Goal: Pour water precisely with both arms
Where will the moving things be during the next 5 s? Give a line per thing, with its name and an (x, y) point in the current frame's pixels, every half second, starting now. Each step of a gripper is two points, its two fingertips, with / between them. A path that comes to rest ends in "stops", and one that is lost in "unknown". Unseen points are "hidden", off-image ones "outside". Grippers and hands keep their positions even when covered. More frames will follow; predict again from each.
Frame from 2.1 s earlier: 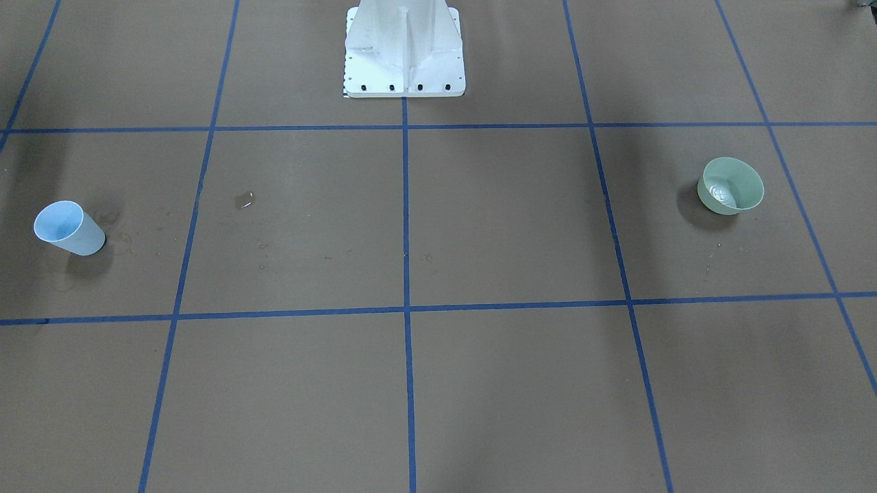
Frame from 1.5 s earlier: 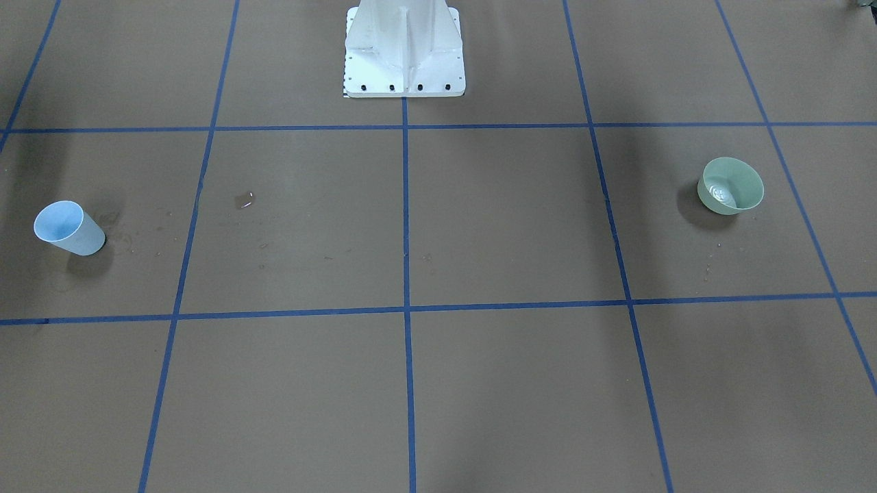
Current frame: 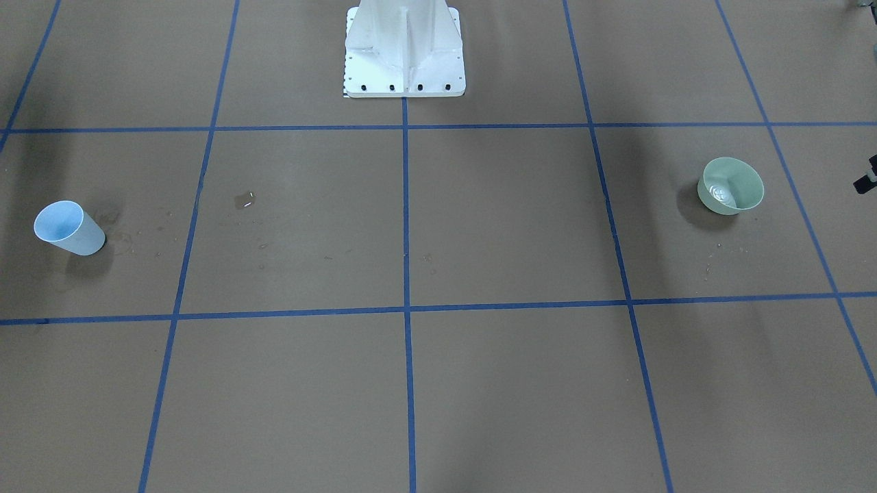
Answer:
pale green bowl: (730, 186) (730, 186) (728, 186) (720, 185) (712, 184) (663, 191) (571, 206) (479, 221) (420, 236) (410, 252) (407, 256)
robot's left gripper: outside/(861, 188) (836, 190)/(795, 186) (799, 188)/(759, 185) (775, 188)/(736, 184) (749, 190)/(743, 189) (724, 186)/(723, 186) (646, 190)/(645, 190) (488, 206)/(488, 206) (448, 229)/(447, 229) (436, 240)/(435, 240) (445, 247)/(432, 250)

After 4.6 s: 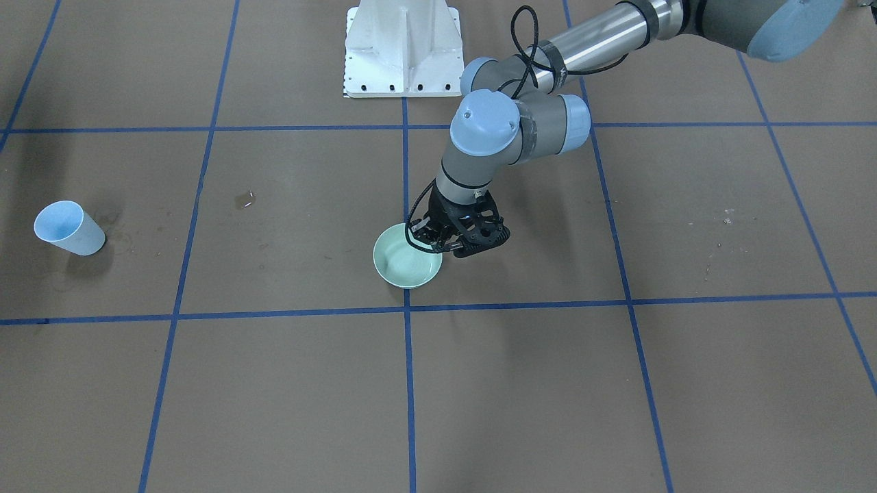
robot's left gripper: (438, 245)/(438, 245) (447, 243)/(424, 249) (468, 213)/(420, 225) (497, 200)/(450, 213) (518, 203)/(471, 217) (570, 189)/(522, 199) (585, 185)/(537, 195) (587, 189)/(539, 199) (588, 193)/(541, 203) (591, 197)/(544, 208) (591, 198)/(545, 210)
robot's right gripper: outside outside outside outside (2, 156)/outside (70, 178)/(20, 169) (102, 194)/(52, 185) (101, 208)/(49, 199) (99, 220)/(46, 210) (102, 227)/(49, 218) (107, 234)/(54, 224)

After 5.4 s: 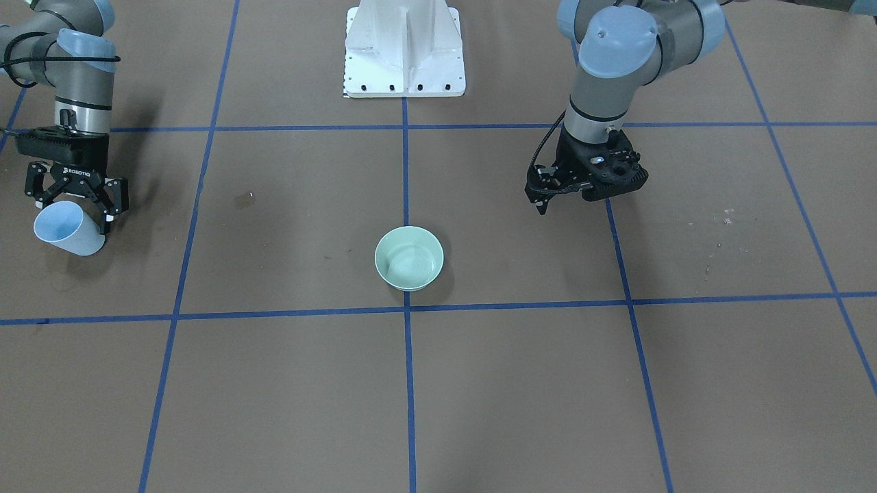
light blue cup: (70, 229) (70, 229) (70, 229) (70, 229) (69, 229) (60, 235) (51, 241) (41, 249) (83, 250) (151, 244) (215, 231)
robot's left gripper: (591, 198)/(544, 210) (591, 198)/(544, 210) (591, 198)/(544, 210) (591, 198)/(544, 210) (591, 198)/(544, 210) (591, 198)/(545, 210) (591, 198)/(545, 210) (590, 197)/(543, 209) (589, 197)/(542, 208) (591, 197)/(543, 208) (633, 206)/(581, 211)
robot's right gripper: (107, 236)/(55, 226) (110, 239)/(58, 229) (110, 240)/(57, 230) (109, 240)/(57, 230) (106, 241)/(53, 231) (99, 244)/(46, 233) (93, 252)/(52, 243) (75, 263)/(31, 258) (101, 264)/(51, 268) (174, 251)/(124, 268) (294, 230)/(255, 255)

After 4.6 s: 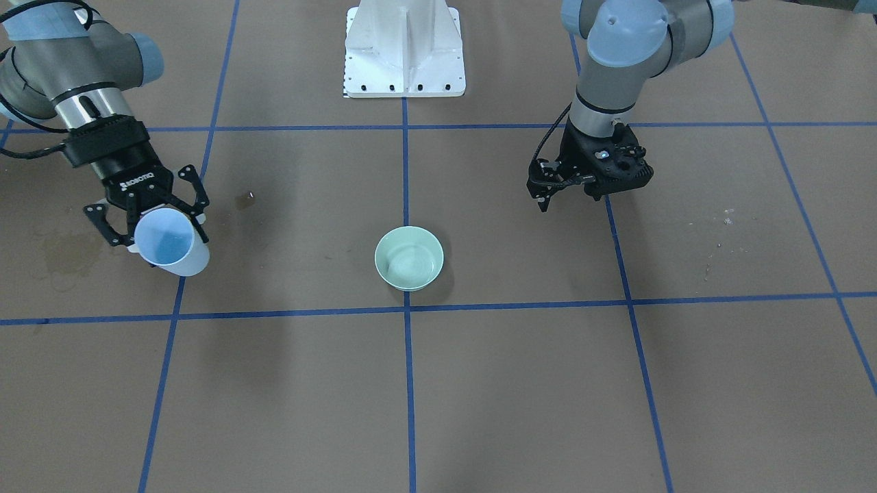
light blue cup: (171, 242) (233, 227) (295, 211) (357, 196) (374, 201) (383, 209) (378, 217) (373, 223) (370, 223) (373, 226) (376, 229)
robot's left gripper: (594, 198)/(546, 207) (658, 209)/(604, 212) (696, 212)/(641, 214) (702, 215)/(646, 218) (703, 217)/(648, 220) (704, 220)/(649, 223) (703, 225)/(649, 229) stops
robot's right gripper: (207, 246)/(161, 266) (324, 220)/(288, 244) (371, 193)/(341, 216) (371, 188)/(344, 210) (383, 196)/(356, 217) (390, 199)/(365, 220) (385, 205)/(360, 227) (381, 212)/(357, 235) (377, 211)/(354, 235) stops

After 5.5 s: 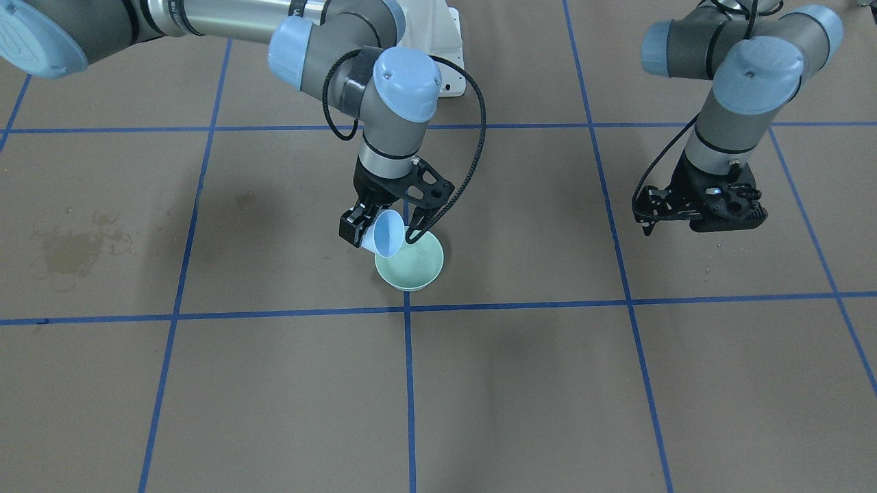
light blue cup: (380, 231) (346, 217) (322, 207) hidden hidden hidden hidden hidden (0, 266) stops
robot's right gripper: (380, 218)/(358, 243) (391, 197)/(360, 220) (310, 217)/(262, 233) (92, 272)/(44, 261) outside outside outside outside (7, 284)/outside stops

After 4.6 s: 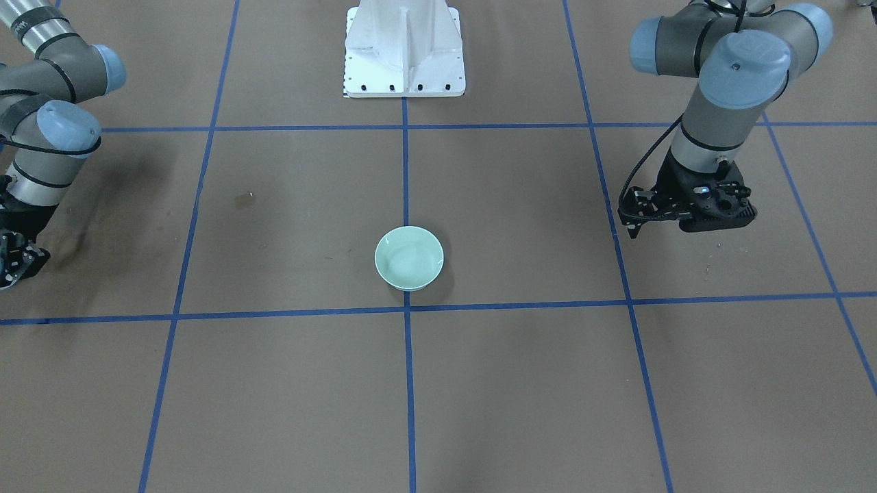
robot's left gripper: (688, 228)/(635, 233) (688, 228)/(635, 233) (688, 228)/(635, 233) (688, 228)/(635, 233) (688, 228)/(635, 234) (688, 229)/(635, 234) (681, 230)/(627, 235) (578, 226)/(527, 234) (480, 243)/(433, 249) (471, 252)/(426, 258) (459, 250)/(426, 254)
robot's right gripper: (6, 286)/outside (4, 285)/outside (5, 286)/outside (11, 286)/outside (17, 271)/outside (25, 246)/outside (30, 201)/outside outside outside outside outside

